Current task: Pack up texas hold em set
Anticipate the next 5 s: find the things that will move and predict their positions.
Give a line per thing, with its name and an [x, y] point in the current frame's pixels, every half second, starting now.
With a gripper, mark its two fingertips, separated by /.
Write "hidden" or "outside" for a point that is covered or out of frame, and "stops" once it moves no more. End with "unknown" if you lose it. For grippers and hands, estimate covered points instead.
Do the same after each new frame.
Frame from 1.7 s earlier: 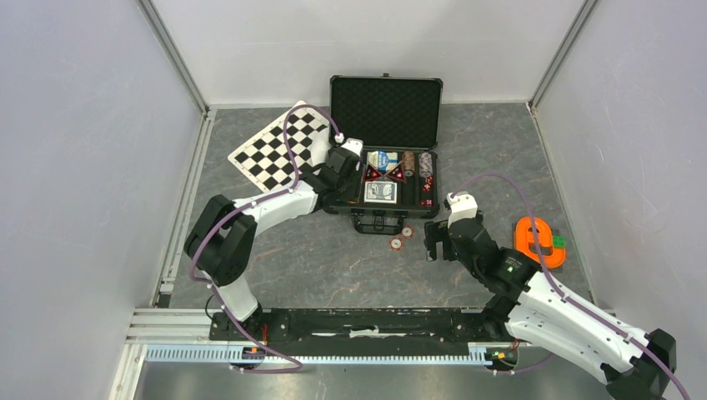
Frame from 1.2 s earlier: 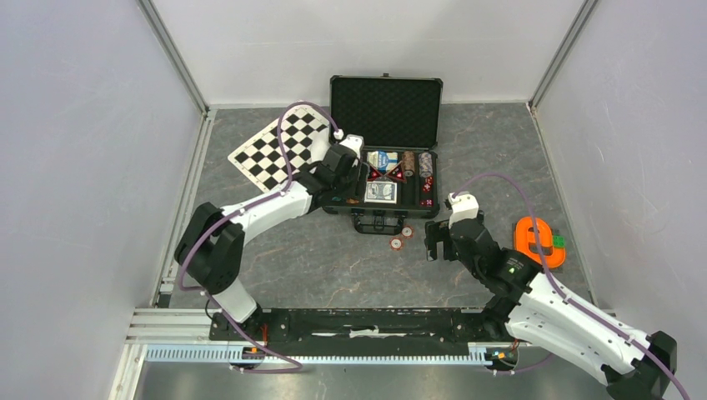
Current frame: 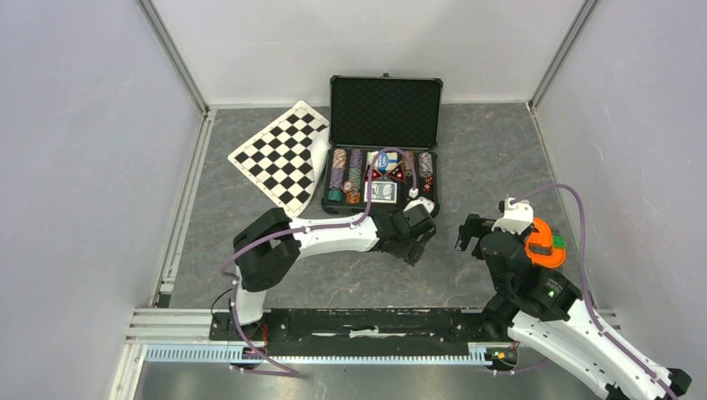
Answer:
orange and white poker chip: hidden hidden hidden hidden [403, 248] [456, 277] [463, 281] hidden hidden [463, 281] [464, 282]
robot's left gripper: [389, 243]/[413, 256] [389, 241]/[410, 251] [388, 241]/[408, 250] [389, 241]/[403, 247] [392, 242]/[403, 247] [392, 238]/[408, 244] [385, 239]/[410, 250] [345, 231]/[372, 240] [338, 226]/[364, 235] stops
robot's right gripper: [461, 226]/[495, 231] [464, 225]/[498, 230] [463, 223]/[497, 228] [463, 223]/[497, 228] [463, 223]/[496, 228] [462, 223]/[496, 228] [450, 242]/[483, 243] [449, 279]/[478, 284] [451, 283]/[474, 289] [456, 278]/[474, 281] [456, 276]/[473, 280]

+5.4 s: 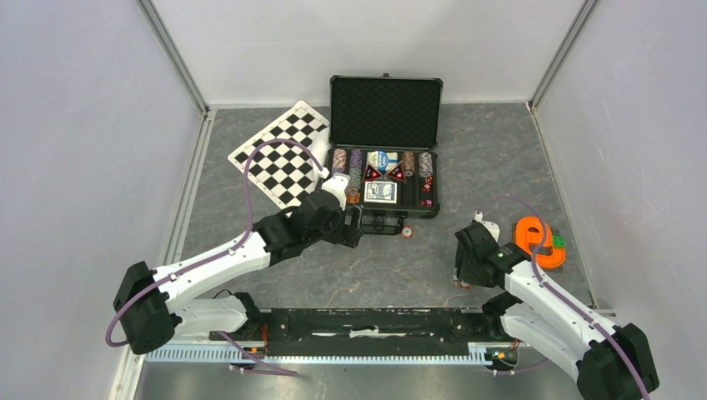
orange and white poker chip: [464, 282] [465, 283] [465, 283] [406, 270] hidden hidden hidden hidden hidden hidden hidden
robot's left gripper: [335, 222]/[362, 231] [335, 221]/[362, 231] [334, 220]/[360, 230] [333, 219]/[360, 228] [333, 222]/[359, 230] [340, 259]/[366, 273] [347, 260]/[372, 273] [351, 261]/[367, 269] [352, 261]/[363, 266] [350, 252]/[361, 256] [348, 225]/[360, 227]
robot's right gripper: [456, 278]/[474, 282] [458, 279]/[473, 282] [458, 280]/[471, 283] [450, 270]/[461, 272] [433, 251]/[452, 254] [437, 225]/[468, 228] [445, 223]/[477, 225] [450, 218]/[483, 220] stops

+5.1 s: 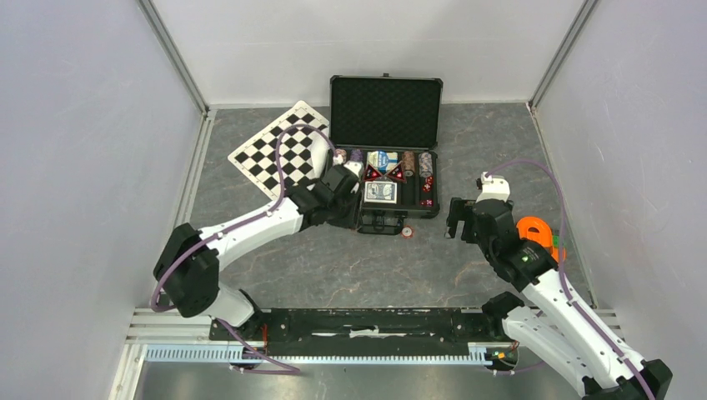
robot's left gripper: [349, 220]/[360, 223] [350, 186]/[361, 188] [347, 179]/[358, 181] [341, 180]/[352, 181] [342, 183]/[359, 184] [333, 185]/[354, 187] [340, 184]/[359, 191] [342, 185]/[356, 191] [343, 185]/[355, 190] stops
robot's right gripper: [449, 219]/[481, 220] [447, 219]/[480, 220] [445, 218]/[477, 219] [444, 218]/[476, 219] [443, 219]/[475, 219] [441, 220]/[473, 219] [438, 216]/[470, 215] stops

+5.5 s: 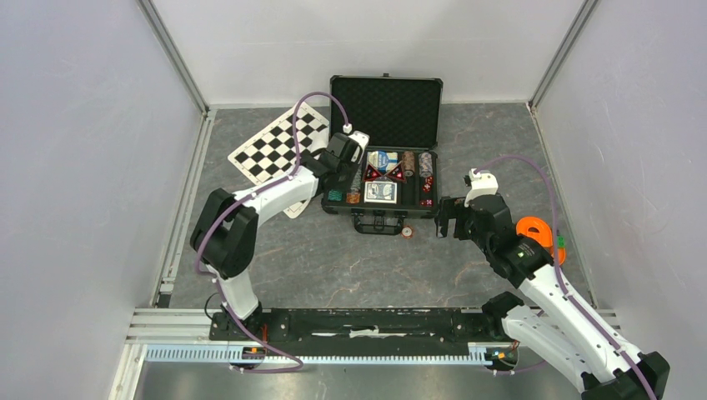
robot's right gripper: [437, 217]/[468, 214] [436, 217]/[468, 214] [436, 218]/[468, 215] [436, 218]/[467, 215] [436, 218]/[468, 215] [436, 219]/[467, 216] [435, 220]/[467, 217] [432, 221]/[463, 217] [424, 221]/[453, 215] stops

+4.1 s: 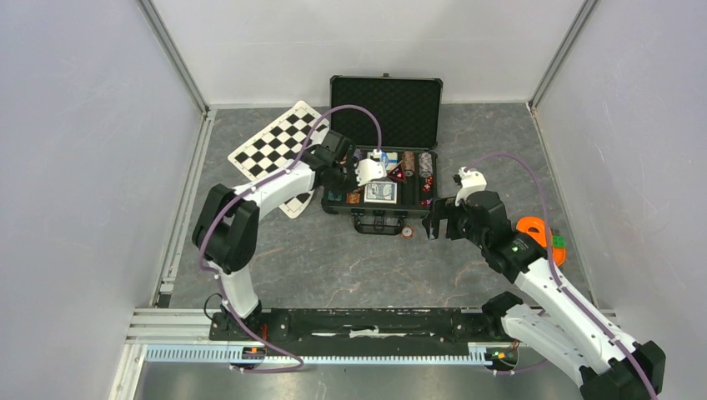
robot's left gripper: [351, 190]/[351, 190] [348, 191]/[349, 192] [346, 189]/[347, 194] [344, 186]/[346, 194] [336, 180]/[341, 193] [349, 193]/[349, 193] [355, 189]/[355, 189] [354, 185]/[354, 185] [355, 191]/[355, 191] [357, 187]/[357, 187] [331, 183]/[351, 203]
robot's right gripper: [424, 220]/[453, 215] [425, 221]/[454, 216] [428, 221]/[457, 216] [428, 221]/[458, 216] [428, 221]/[457, 216] [428, 221]/[457, 216] [429, 222]/[458, 218] [429, 224]/[458, 219] [428, 226]/[458, 221] [427, 227]/[457, 222] [416, 250]/[440, 242]

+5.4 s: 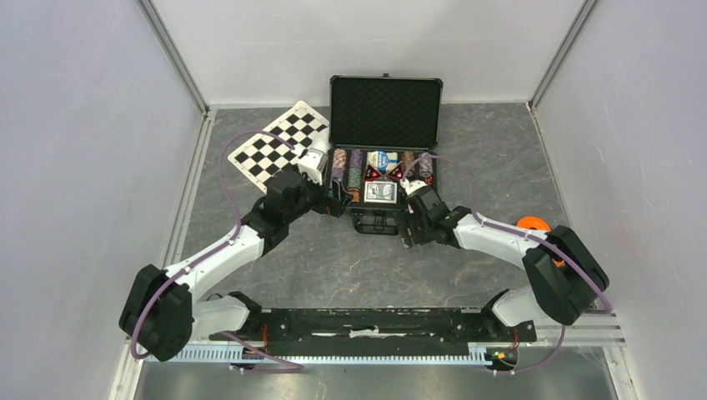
robot's left gripper: [326, 185]/[351, 195] [325, 185]/[350, 191] [323, 183]/[349, 189] [325, 189]/[350, 192] [325, 189]/[350, 192] [325, 189]/[350, 192] [325, 190]/[350, 193] [321, 198]/[346, 199] [300, 202]/[328, 198] stops
robot's right gripper: [404, 239]/[427, 231] [400, 234]/[416, 227] [403, 234]/[412, 230] [407, 246]/[424, 238] [399, 237]/[416, 229] [403, 233]/[413, 228] [405, 245]/[412, 241] [397, 246]/[414, 236] [392, 245]/[412, 237] [392, 247]/[409, 240] [395, 245]/[407, 240]

